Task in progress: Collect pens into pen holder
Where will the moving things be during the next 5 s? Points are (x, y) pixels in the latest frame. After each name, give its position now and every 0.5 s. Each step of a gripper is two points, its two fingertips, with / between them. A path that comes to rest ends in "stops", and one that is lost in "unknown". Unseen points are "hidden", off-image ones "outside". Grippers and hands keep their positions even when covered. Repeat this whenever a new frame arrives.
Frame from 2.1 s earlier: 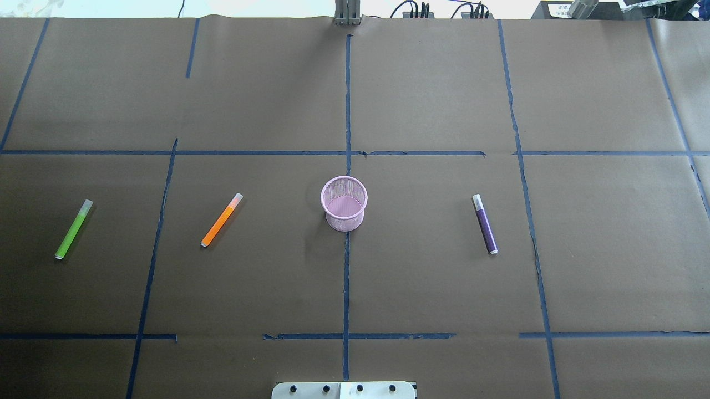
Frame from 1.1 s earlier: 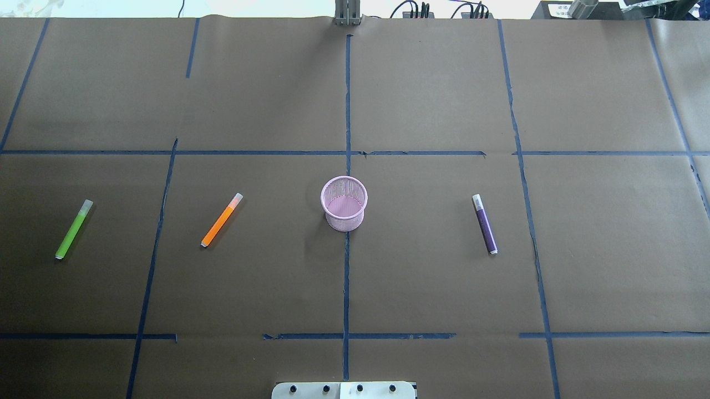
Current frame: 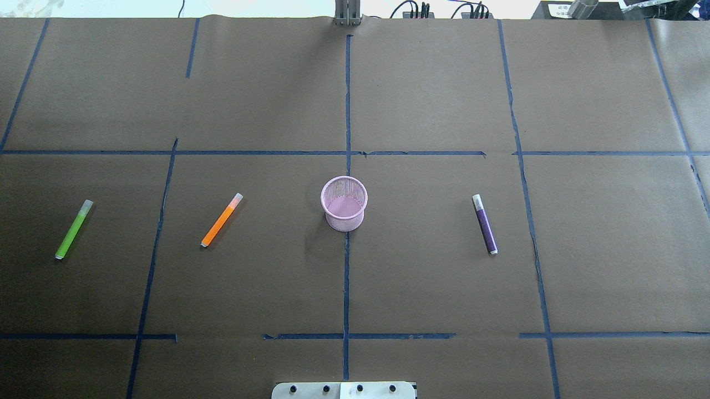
green pen: (74, 229) (74, 229) (74, 229) (74, 229) (74, 229) (74, 229) (70, 229) (88, 216) (119, 193) (193, 157) (260, 130)
robot's left gripper: outside (2, 158)/(42, 169) (25, 170)/(66, 182) (43, 193)/(82, 201) (59, 201)/(96, 208) (69, 206)/(97, 212) (74, 209)/(82, 211) (78, 207)/(84, 208) (114, 181)/(120, 183) (200, 119)/(206, 121) (271, 107)/(277, 109)

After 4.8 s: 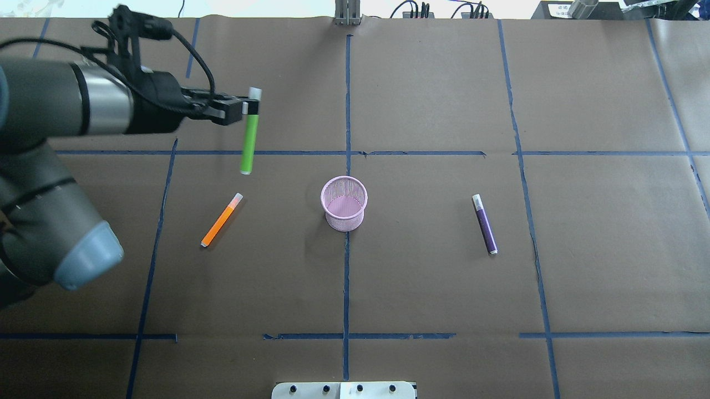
green pen: (251, 131) (279, 128) (309, 166) (322, 167) (330, 160) (339, 154) (344, 203) stops
robot's left gripper: (250, 105)/(255, 107) (278, 103)/(284, 106) (304, 148)/(310, 151) (327, 145)/(334, 148) (340, 132)/(346, 135) (335, 137)/(341, 140) (325, 139)/(352, 151) (317, 125)/(356, 141) (297, 76)/(338, 85) (231, 44)/(271, 49) (170, 46)/(208, 49)

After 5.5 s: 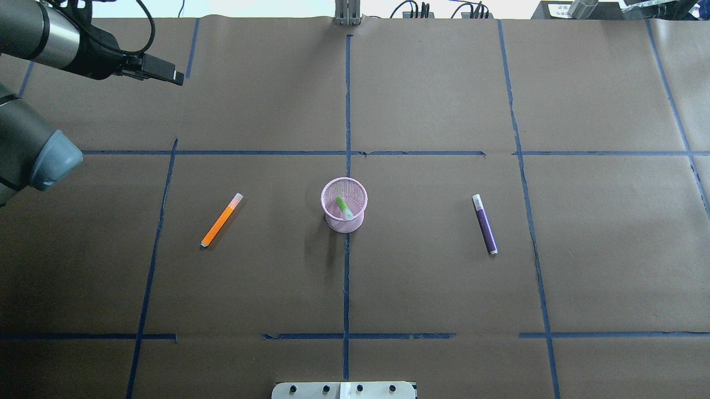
yellow pen: hidden hidden hidden hidden hidden hidden (709, 113) (627, 74) (495, 68) (400, 102) (359, 137)
robot's left gripper: (146, 76)/(182, 81) (135, 86)/(170, 92) (133, 88)/(168, 95) (134, 89)/(170, 96) (135, 89)/(170, 96) (135, 88)/(170, 96) (130, 93)/(164, 103) (128, 99)/(162, 110) (130, 105)/(163, 116) (134, 113)/(167, 124) (134, 121)/(167, 131)
robot's right gripper: outside outside outside outside outside outside outside (619, 45)/(626, 45) (483, 47)/(490, 46) (393, 84)/(401, 82) (343, 123)/(352, 121)

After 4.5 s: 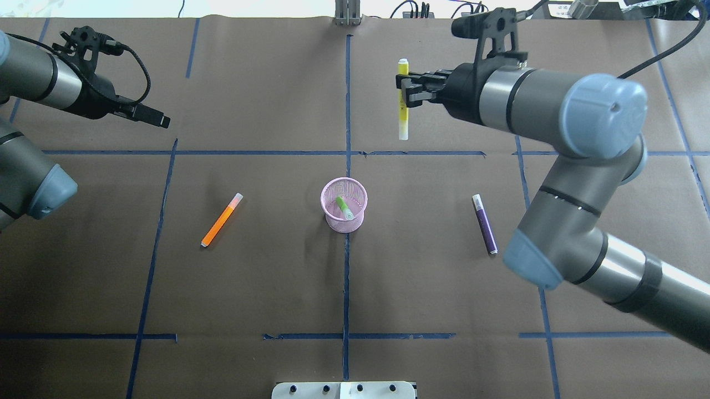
yellow pen: (403, 100) (362, 135) (342, 164) (343, 176) (341, 195) (341, 201) stops
robot's left gripper: (134, 113)/(167, 123) (134, 120)/(167, 131) (134, 124)/(166, 134) (133, 125)/(166, 135) (133, 125)/(165, 135) (137, 124)/(169, 134) (151, 124)/(185, 133) (180, 148)/(216, 158) (202, 174)/(239, 185) (214, 195)/(250, 207) (221, 202)/(245, 210)
robot's right gripper: (396, 82)/(404, 80) (344, 122)/(353, 119) (337, 150)/(345, 147) (337, 162)/(345, 159) (333, 163)/(352, 157) (316, 165)/(362, 153) (323, 160)/(367, 152) (357, 139)/(398, 139) (404, 112)/(446, 119) (440, 105)/(485, 113) (449, 97)/(494, 107)

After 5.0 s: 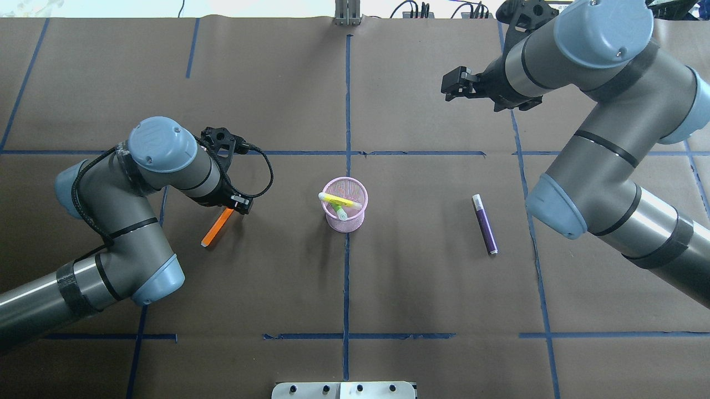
orange pen: (222, 219) (223, 222) (224, 207) (226, 179) (232, 129) (273, 122) (292, 139) (307, 150) (321, 156) (332, 160) (344, 182)
robot's left gripper: (221, 202)/(245, 210) (226, 204)/(239, 209) (230, 200)/(236, 202) (231, 161)/(239, 164) (234, 105)/(243, 108) (270, 98)/(279, 101) (288, 118)/(297, 120) (299, 134)/(306, 135) (314, 140)/(321, 141) (325, 145)/(333, 146) (330, 152)/(341, 154)
robot's right gripper: (449, 97)/(494, 107) (451, 94)/(496, 104) (454, 90)/(499, 101) (461, 91)/(505, 101) (464, 95)/(509, 104) (473, 114)/(516, 124) (478, 120)/(521, 130) (484, 126)/(527, 137) (495, 135)/(538, 148) stops

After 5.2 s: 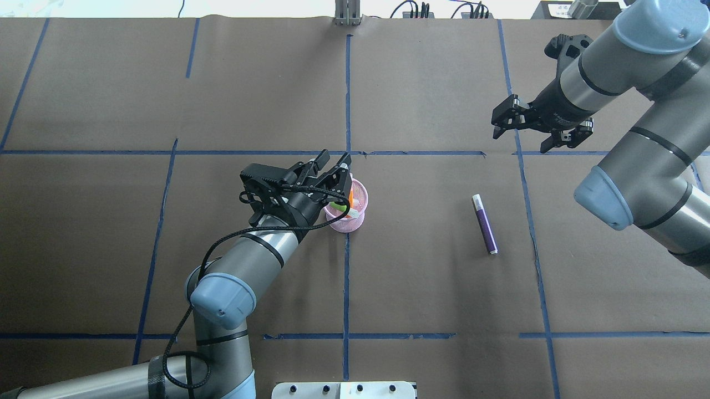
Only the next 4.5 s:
purple pen: (485, 224) (485, 224) (485, 224) (485, 224) (485, 224) (485, 224) (485, 224) (486, 224) (484, 216) (482, 205)
robot's left gripper: (329, 153)/(348, 155) (330, 147)/(371, 154) (325, 116)/(369, 122) (274, 117)/(315, 120) (219, 110)/(259, 113) (191, 102)/(231, 105) (188, 101)/(228, 103) (186, 101)/(226, 103) (185, 101)/(225, 103) (181, 105)/(220, 108)
robot's right gripper: (496, 137)/(540, 149) (489, 147)/(532, 158) (472, 175)/(515, 183) (464, 202)/(506, 203) (471, 211)/(511, 205) (470, 212)/(505, 206) (470, 211)/(500, 206) (474, 211)/(495, 207) (480, 210)/(487, 209) (474, 191)/(482, 190)

